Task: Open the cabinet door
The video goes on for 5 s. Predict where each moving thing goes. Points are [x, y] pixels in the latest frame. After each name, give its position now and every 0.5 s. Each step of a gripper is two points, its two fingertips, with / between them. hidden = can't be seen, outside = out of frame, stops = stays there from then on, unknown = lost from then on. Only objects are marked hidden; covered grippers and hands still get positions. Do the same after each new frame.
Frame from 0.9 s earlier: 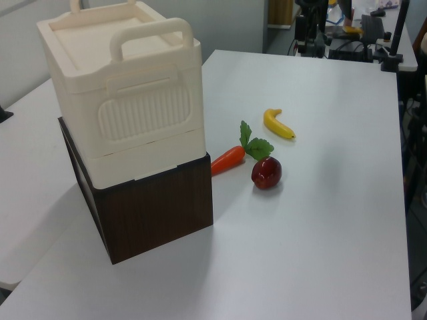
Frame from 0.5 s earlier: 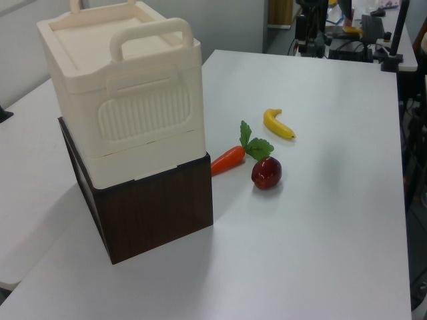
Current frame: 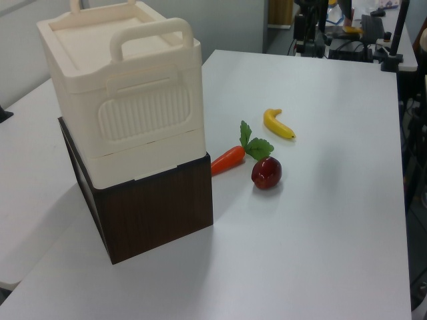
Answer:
gripper: [310, 40]/[301, 53] [283, 42]/[280, 54] [245, 53]/[249, 66] [230, 52]/[243, 65] [212, 56]/[230, 73] [194, 68]/[211, 86] [193, 77]/[202, 87] [196, 83]/[198, 86] [200, 83]/[202, 86] [213, 82]/[217, 86] [240, 61]/[254, 71]

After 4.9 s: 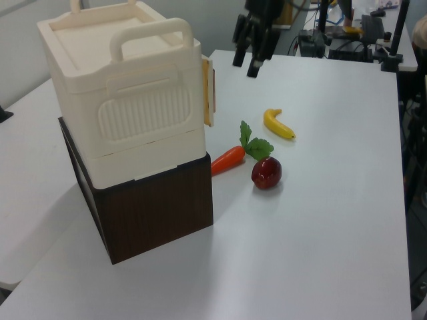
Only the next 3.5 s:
cream cabinet door: [181, 75] [182, 75] [184, 74] [186, 73] [194, 68] [199, 57] [198, 51] [195, 48]
gripper: [239, 65]/[252, 75] [236, 39]/[253, 52] [209, 42]/[226, 57] [203, 61]/[220, 76] [214, 63]/[228, 76] [249, 41]/[262, 51] [268, 35]/[277, 46] [283, 41]/[282, 52]

